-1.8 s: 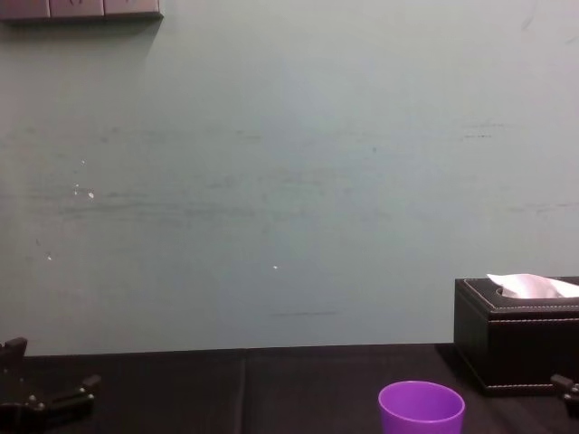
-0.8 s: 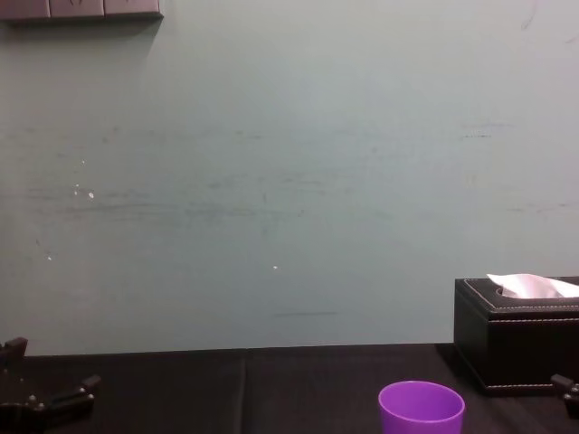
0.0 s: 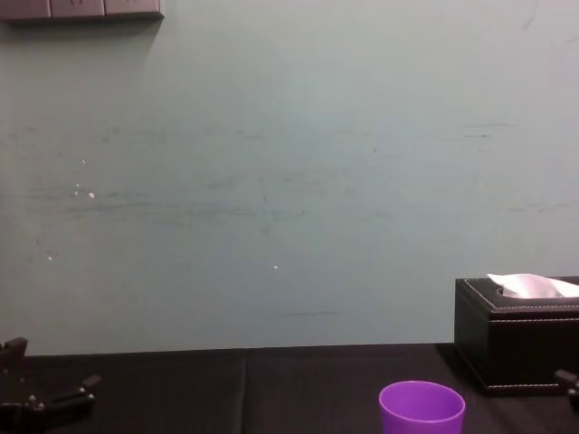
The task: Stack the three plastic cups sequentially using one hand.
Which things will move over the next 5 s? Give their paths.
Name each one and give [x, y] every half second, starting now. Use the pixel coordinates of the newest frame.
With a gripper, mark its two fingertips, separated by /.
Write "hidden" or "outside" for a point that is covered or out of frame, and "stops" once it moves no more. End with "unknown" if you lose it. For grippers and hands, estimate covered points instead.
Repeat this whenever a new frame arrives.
blue plastic cup: hidden hidden hidden hidden hidden hidden hidden hidden [561, 397] [509, 367] [457, 337]
right gripper: [559, 378]/[577, 348] outside outside outside outside outside outside outside [545, 410]/[577, 382] [488, 373]/[529, 347] [432, 335]/[478, 313]

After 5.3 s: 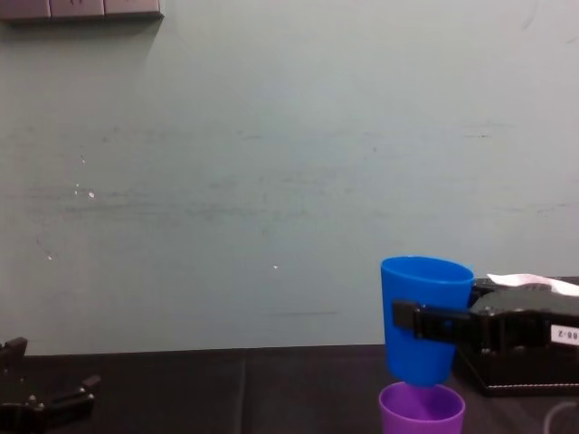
blue plastic cup: [425, 319] [422, 333] [419, 348] [418, 367] [419, 392] [422, 421] stops
right gripper: [398, 313]/[448, 292] [395, 330]/[445, 308] [392, 346]/[442, 323] [390, 361]/[440, 335] [390, 372]/[441, 342] [393, 375]/[448, 341] [410, 358]/[466, 325] outside outside outside outside

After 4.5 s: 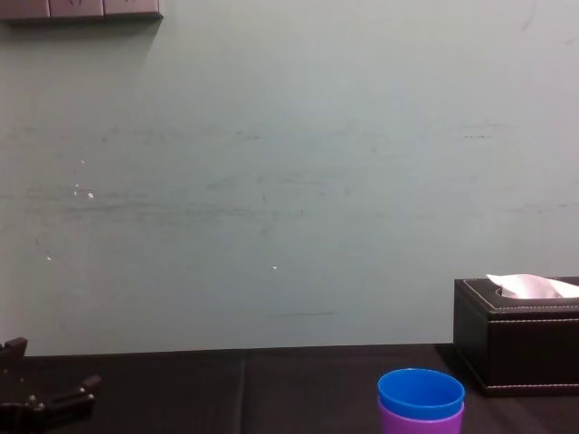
yellow-green plastic cup: hidden hidden hidden hidden [398, 427] [418, 325] [424, 307] [424, 316] [422, 336] [420, 352] [420, 374]
right gripper: outside outside outside outside [365, 432]/[425, 406] [387, 324]/[444, 300] [394, 305]/[448, 282] [396, 314]/[446, 293] [394, 337]/[444, 313] [391, 354]/[442, 329] [390, 360]/[439, 332]

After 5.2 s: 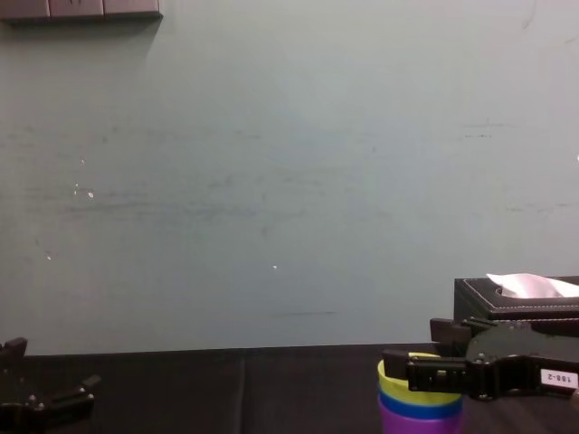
right gripper: [387, 363]/[435, 330] [428, 337]/[488, 311] [481, 325]/[551, 306] [510, 371]/[577, 346] [514, 388]/[577, 361] stops

